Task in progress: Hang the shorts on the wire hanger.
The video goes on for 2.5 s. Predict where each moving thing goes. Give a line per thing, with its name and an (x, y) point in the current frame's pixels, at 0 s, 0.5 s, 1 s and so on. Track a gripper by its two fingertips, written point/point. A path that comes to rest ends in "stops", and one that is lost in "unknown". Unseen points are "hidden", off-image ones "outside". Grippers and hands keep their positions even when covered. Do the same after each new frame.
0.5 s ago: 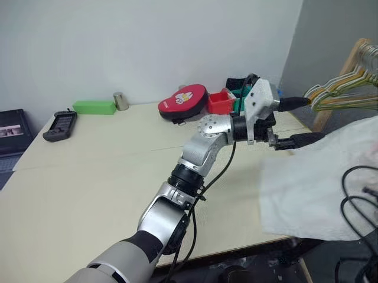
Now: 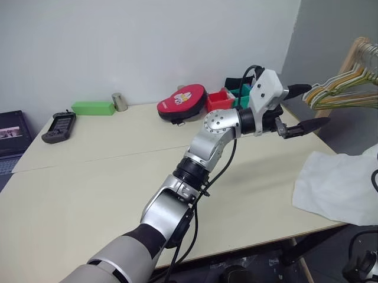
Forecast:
white shorts: (347, 189) (349, 188) (349, 187) (345, 185) (340, 183) (344, 186)
left gripper: (312, 87)/(330, 120) (317, 83)/(336, 115) (318, 80)/(339, 112) (320, 77)/(340, 111) (267, 89)/(290, 111) (188, 116)/(216, 125)

